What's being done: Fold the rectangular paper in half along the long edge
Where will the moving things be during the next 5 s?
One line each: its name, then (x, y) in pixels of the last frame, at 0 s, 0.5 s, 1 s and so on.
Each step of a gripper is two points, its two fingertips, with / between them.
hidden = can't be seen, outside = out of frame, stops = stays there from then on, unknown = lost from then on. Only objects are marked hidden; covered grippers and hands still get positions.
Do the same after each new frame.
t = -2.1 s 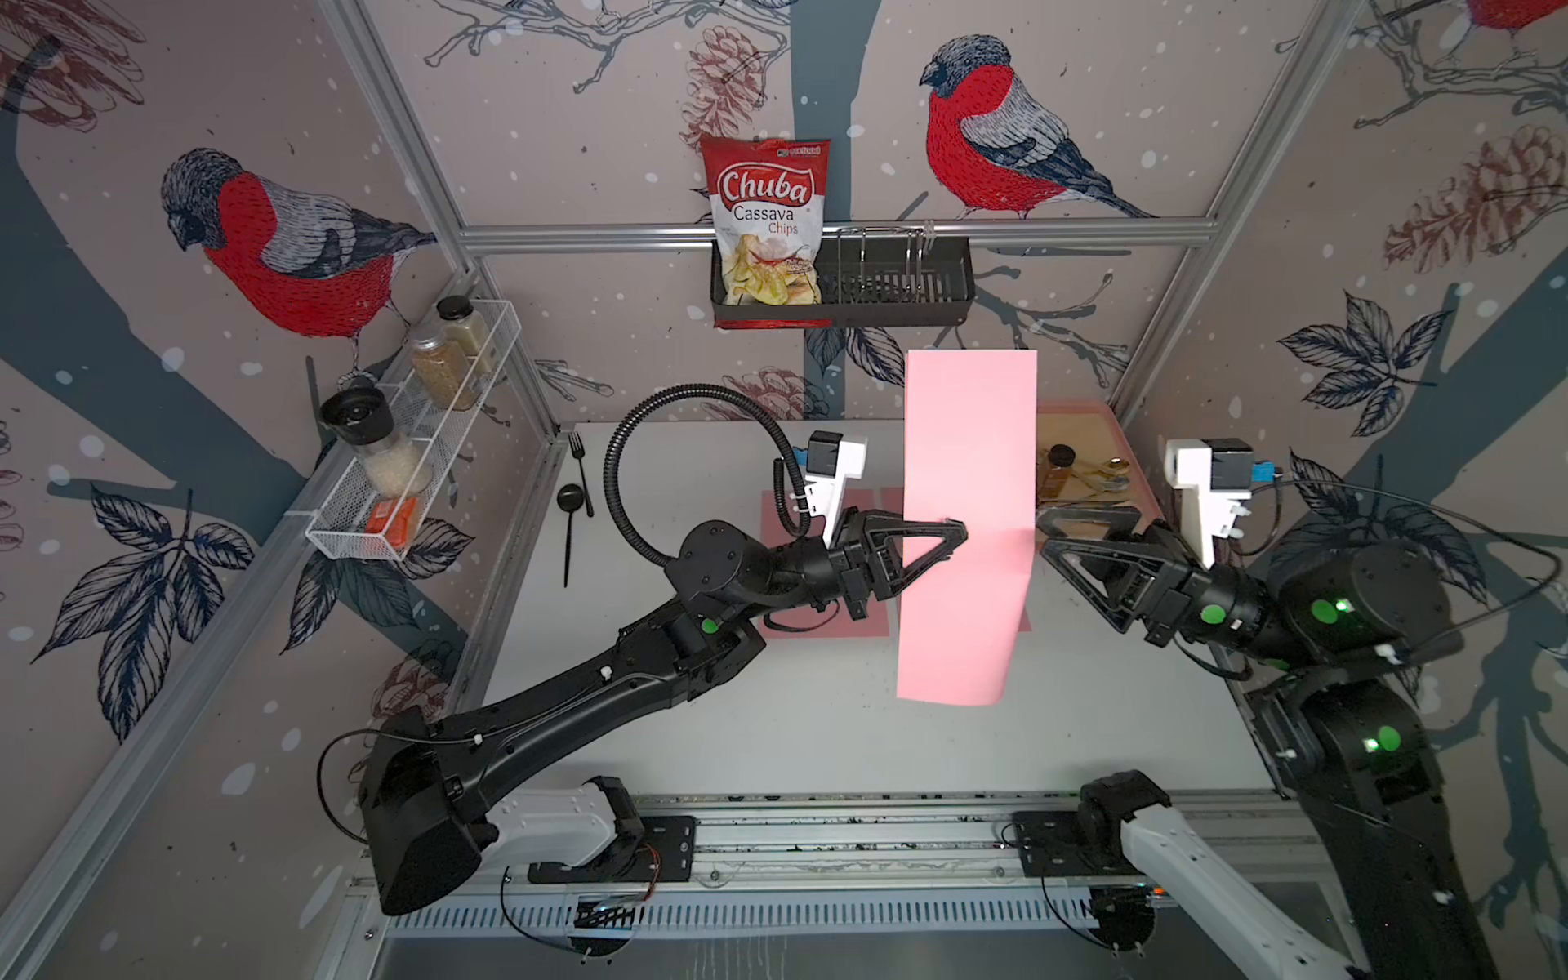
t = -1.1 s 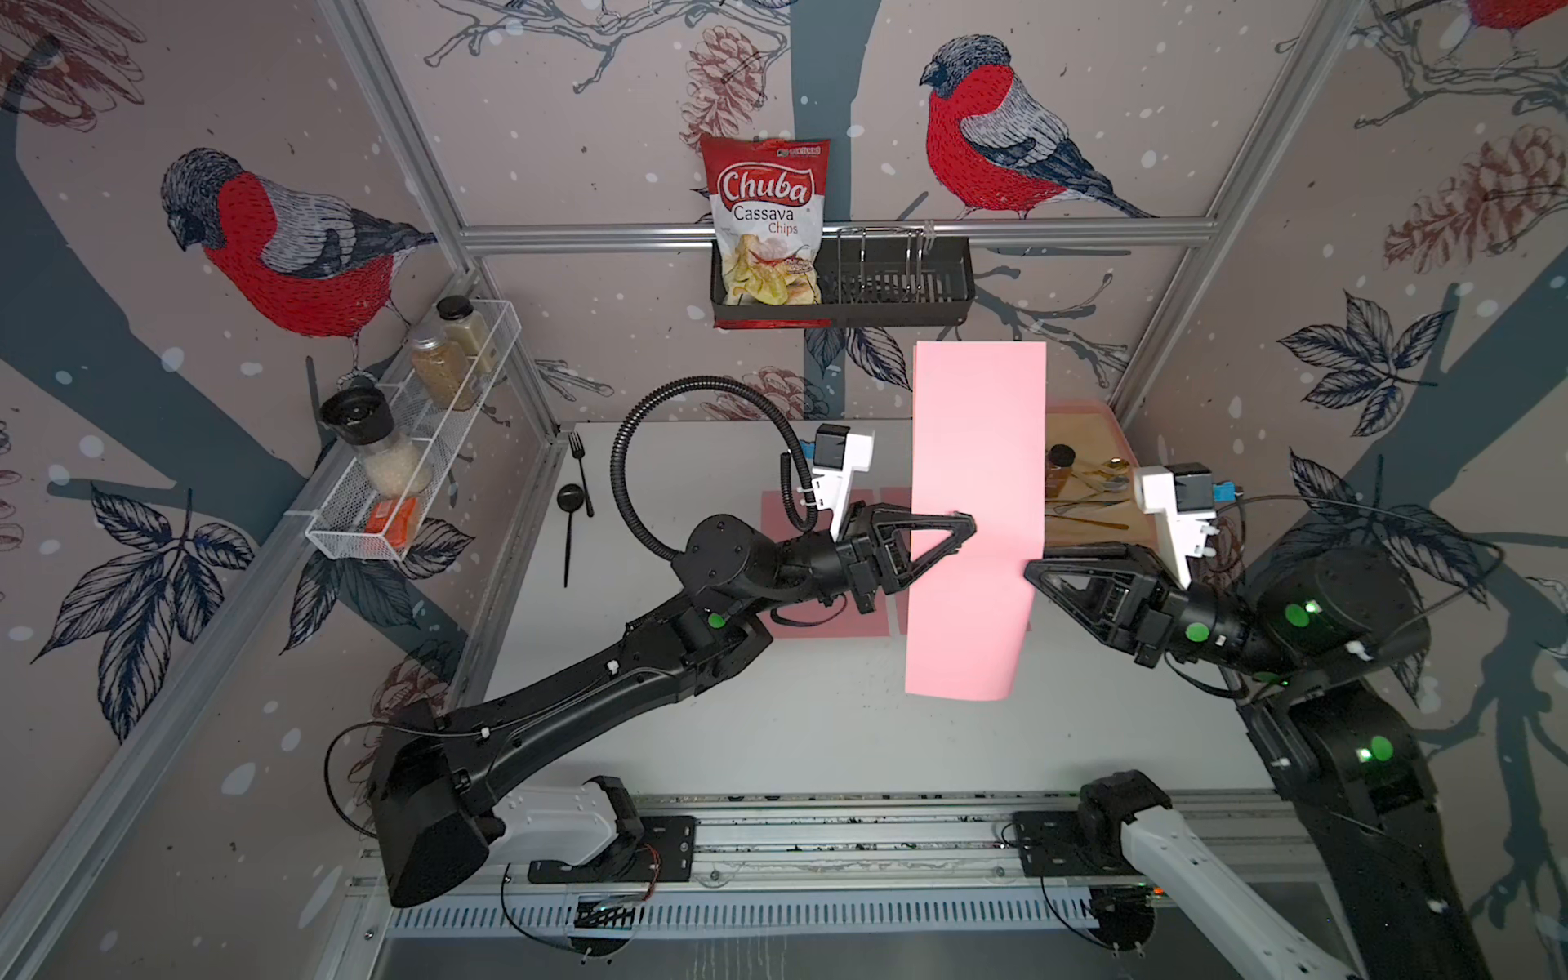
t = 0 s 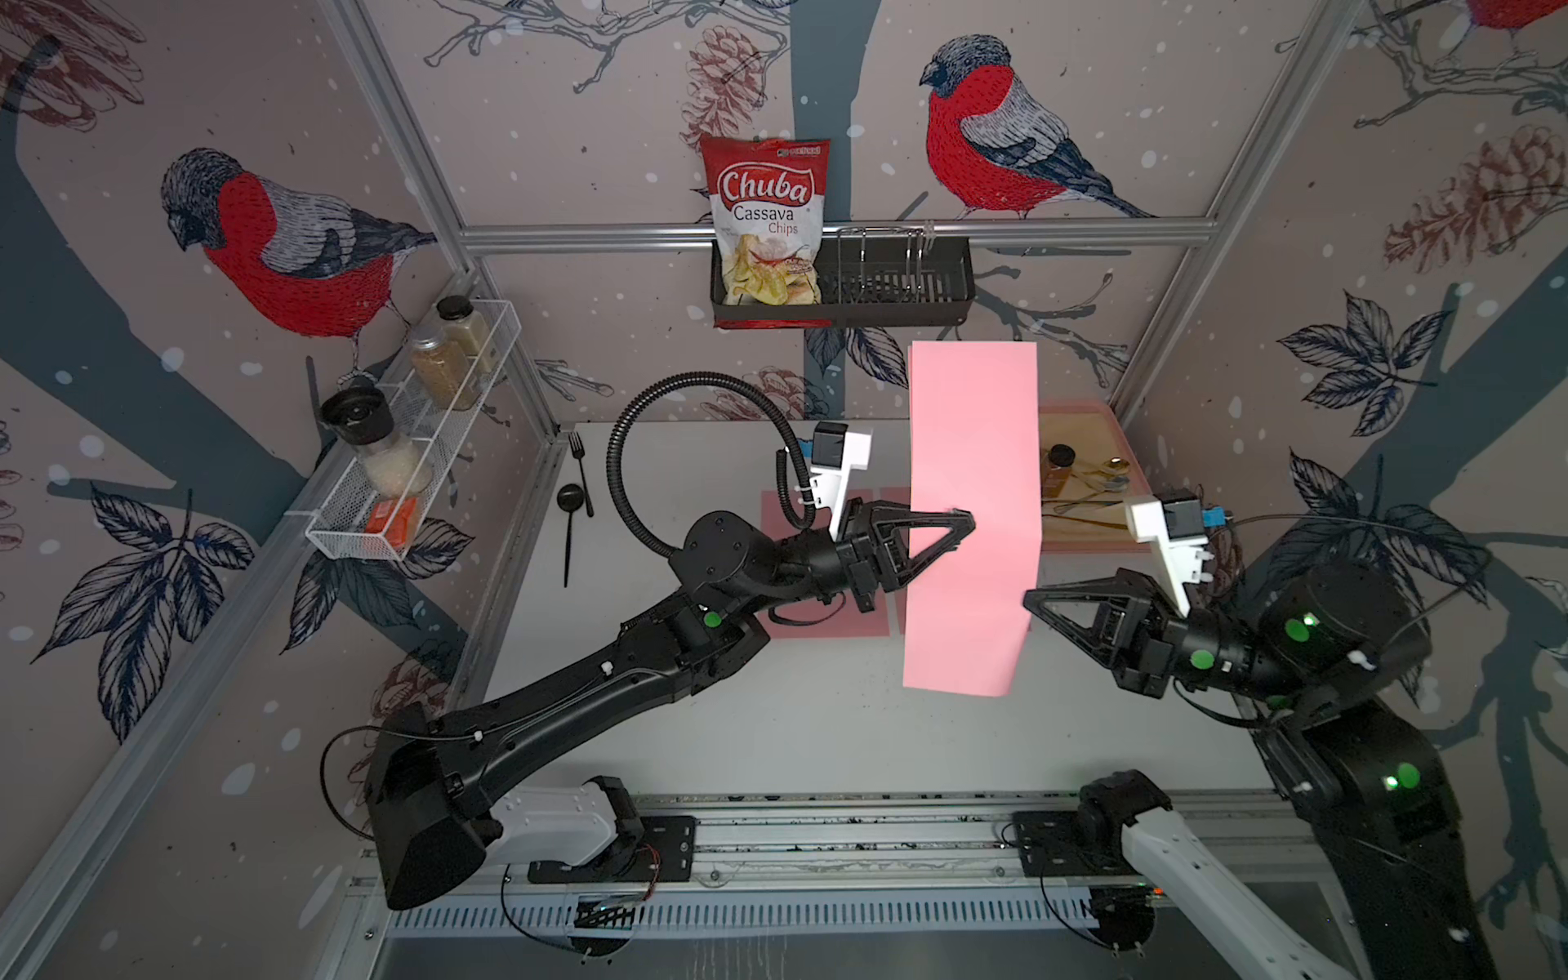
pink paper sheet: (973, 519) (975, 514) (975, 514) (977, 512) (977, 508) (977, 503) (977, 497) (975, 492) (951, 470) (850, 471) (715, 497)
robot's left gripper: (969, 522)/(969, 523) (971, 516)/(971, 517) (972, 514)/(972, 515) (974, 510)/(974, 511) (973, 503)/(973, 504) (976, 500)/(977, 500) (976, 498)/(977, 499) (975, 494)/(975, 495) (970, 491)/(971, 492) (846, 425)/(847, 425) (716, 483)/(717, 482)
robot's right gripper: (1025, 595)/(1025, 595) (1029, 610)/(1027, 604) (1023, 614)/(1022, 611) (1021, 619)/(1021, 618) (1024, 629)/(1023, 626) (1025, 640)/(1025, 637) (1027, 647)/(1027, 647) (1029, 656)/(1029, 656) (1032, 653)/(1032, 645) (1045, 596)/(1067, 578) (996, 533)/(1033, 537)

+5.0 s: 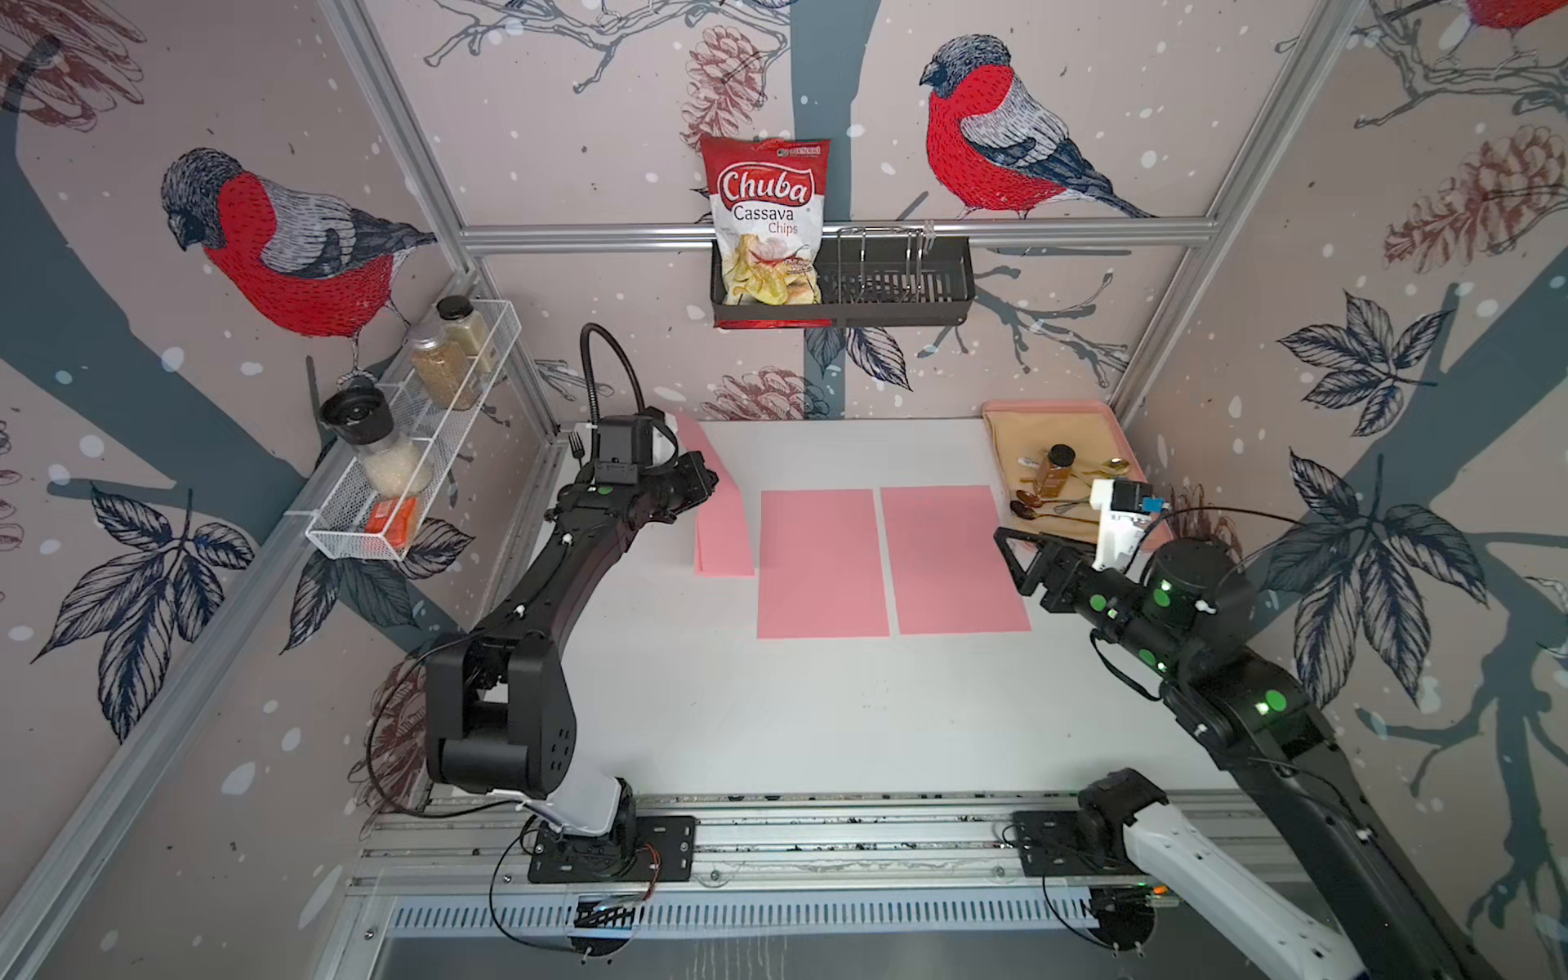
pink paper sheet: (715, 495) (714, 531) (703, 559) (683, 561) stops
robot's left gripper: (717, 479)/(718, 478) (715, 527)/(715, 527) (685, 559)/(702, 552) (639, 551)/(669, 542) (700, 509)/(712, 505) (765, 533)/(766, 533) (753, 552)/(753, 552) (755, 557)/(756, 557) (761, 556)/(762, 556) stops
robot's right gripper: (999, 533)/(1035, 538) (977, 564)/(1011, 567) (974, 565)/(1009, 568) (962, 561)/(1004, 563) (939, 526)/(986, 532) (895, 520)/(910, 524) (865, 546)/(886, 551) (861, 549)/(884, 555) (857, 551)/(881, 556) stops

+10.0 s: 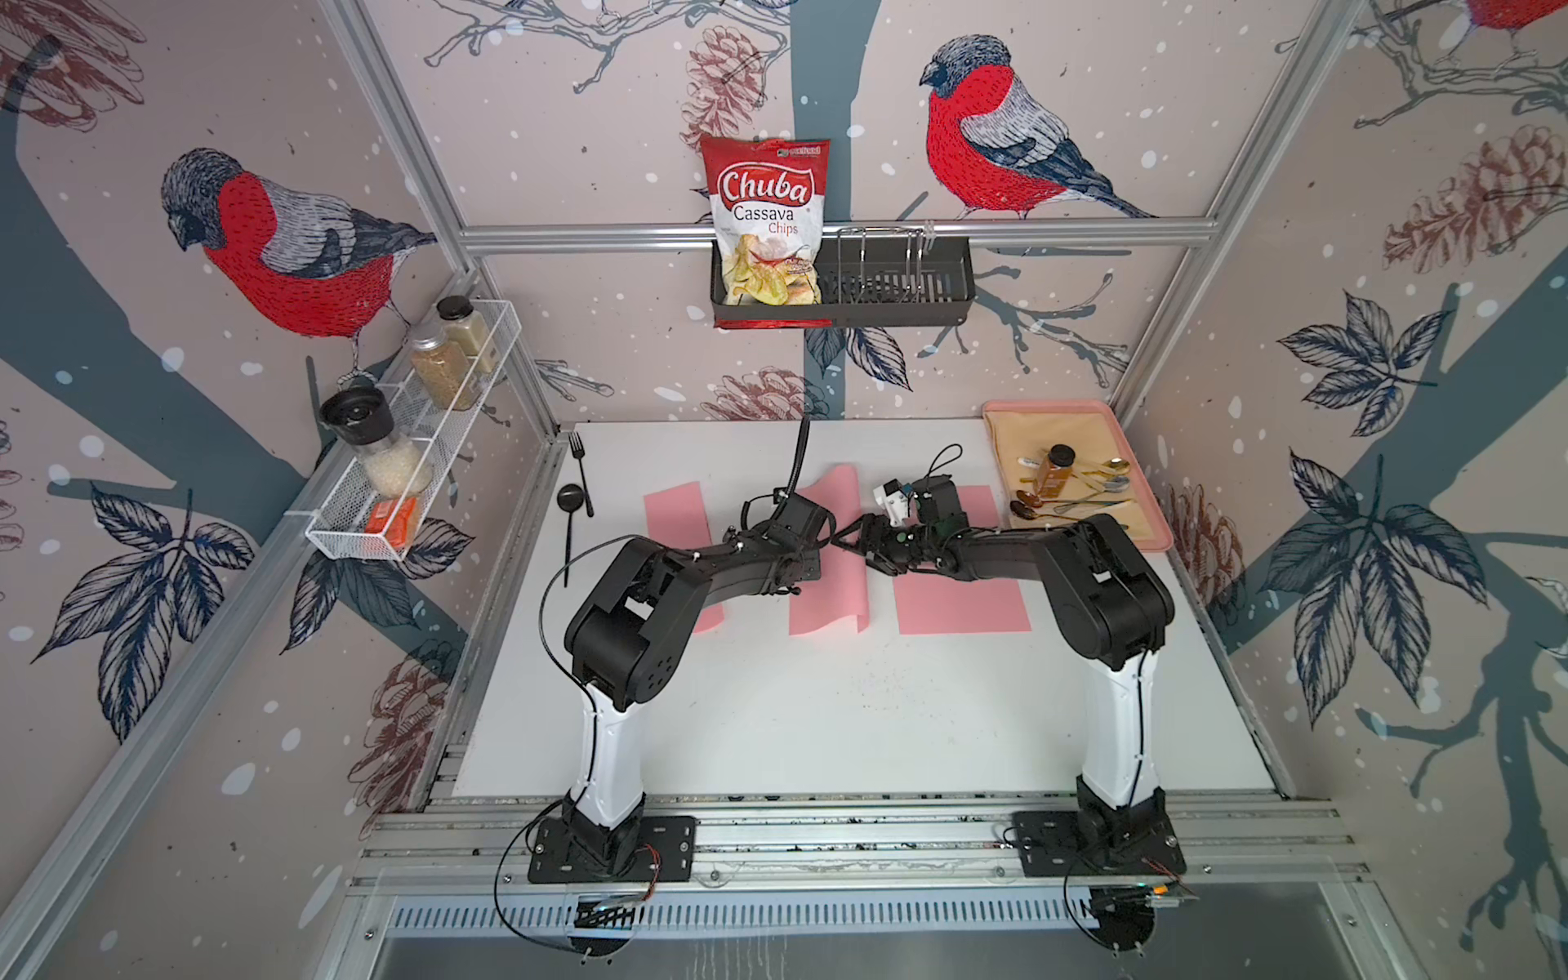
pink paper sheet: (831, 546) (838, 549) (834, 558) (833, 566) (844, 563) (872, 543) (900, 524) (929, 511) stops
robot's left gripper: (793, 566)/(795, 566) (802, 568)/(803, 568) (801, 576)/(802, 576) (800, 583)/(801, 583) (800, 587)/(801, 587) (789, 549)/(795, 548) (759, 471)/(767, 471) (829, 499)/(837, 501) (889, 515)/(890, 519) (914, 524)/(916, 529) (931, 532)/(934, 538)
robot's right gripper: (831, 541)/(849, 554) (823, 542)/(840, 552) (827, 550)/(838, 556) (827, 558)/(836, 562) (829, 563)/(834, 566) (828, 550)/(831, 553) (867, 506)/(868, 507) (941, 504)/(938, 505) (954, 488)/(948, 491) (952, 486)/(945, 491) (943, 492)/(937, 497)

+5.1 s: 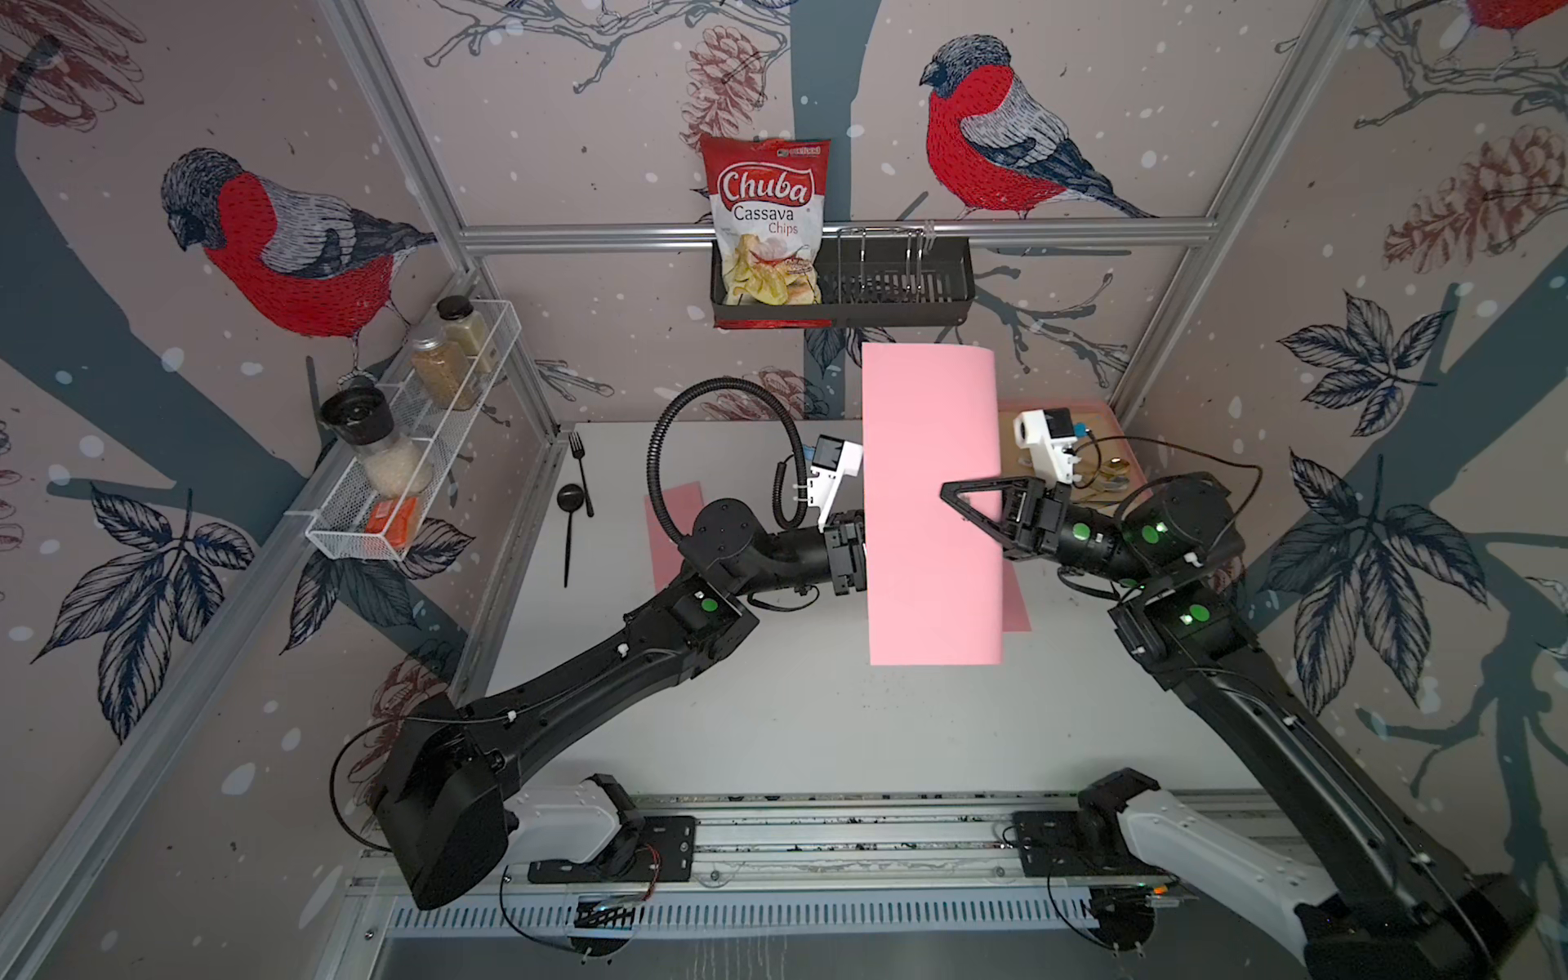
pink paper sheet: (931, 505) (929, 508) (927, 517) (926, 524) (920, 522) (920, 518) (921, 518) (915, 523) (906, 530) stops
robot's left gripper: (934, 533)/(937, 539) (942, 541)/(943, 542) (938, 544)/(938, 545) (934, 544)/(935, 544) (895, 518)/(902, 523) (841, 514)/(851, 518) (840, 519)/(846, 525) (867, 524)/(873, 529) (886, 523)/(887, 524) (892, 524)/(894, 526) (901, 534)/(902, 535)

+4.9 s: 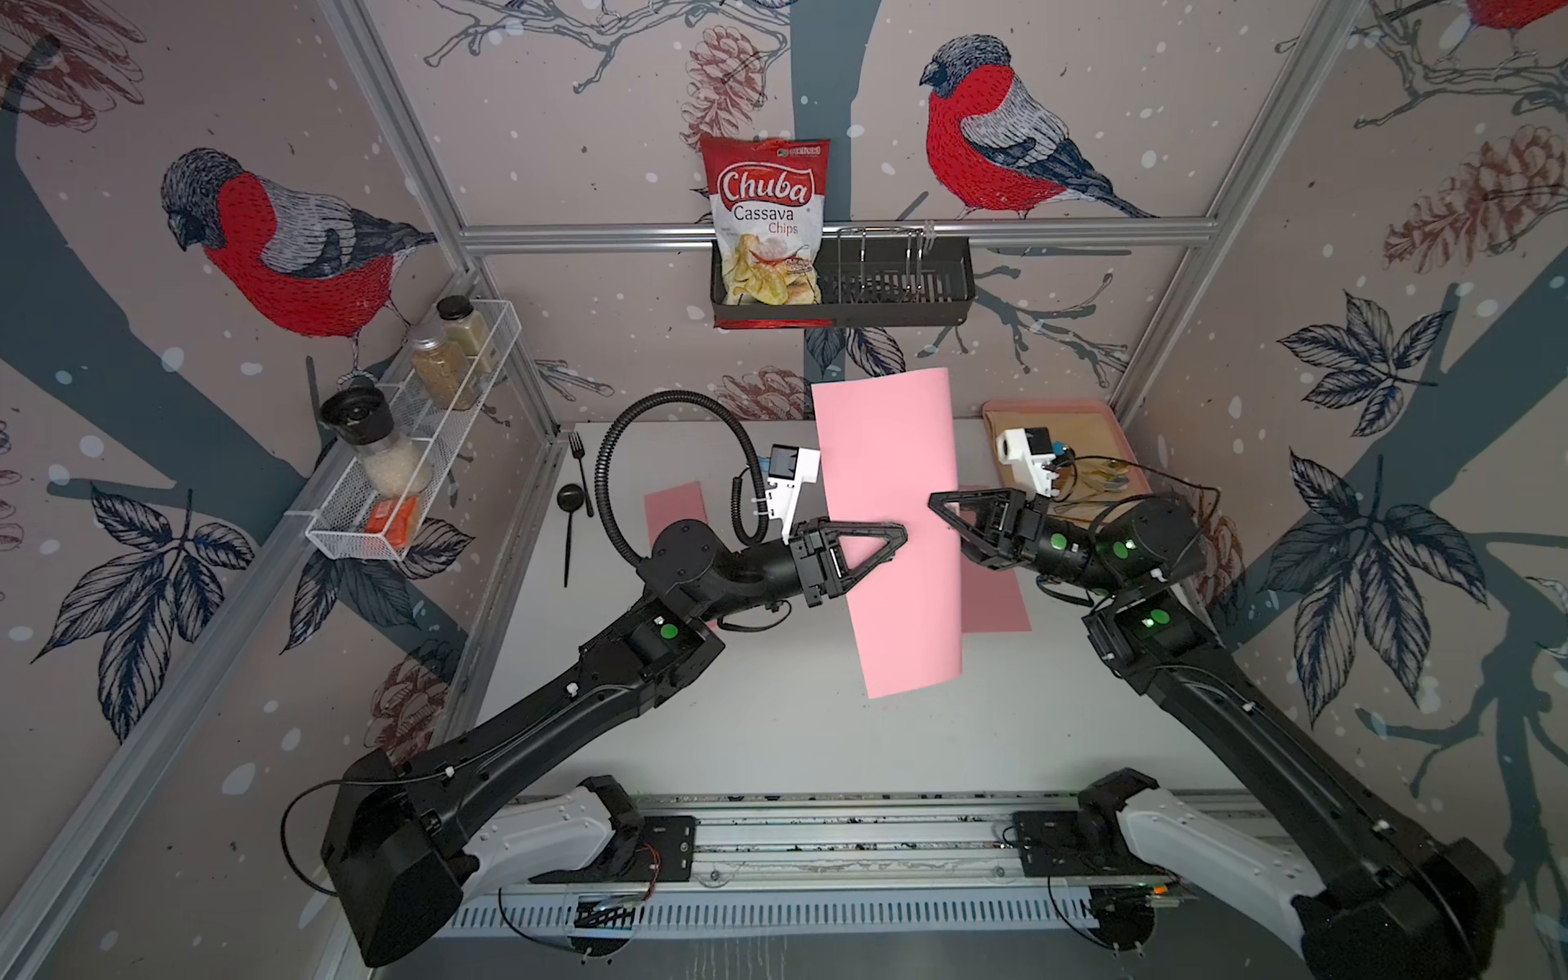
pink paper sheet: (897, 529) (897, 529) (899, 524) (897, 524) (899, 534) (914, 529) (921, 525) (921, 528) (923, 533) (938, 527) (940, 525)

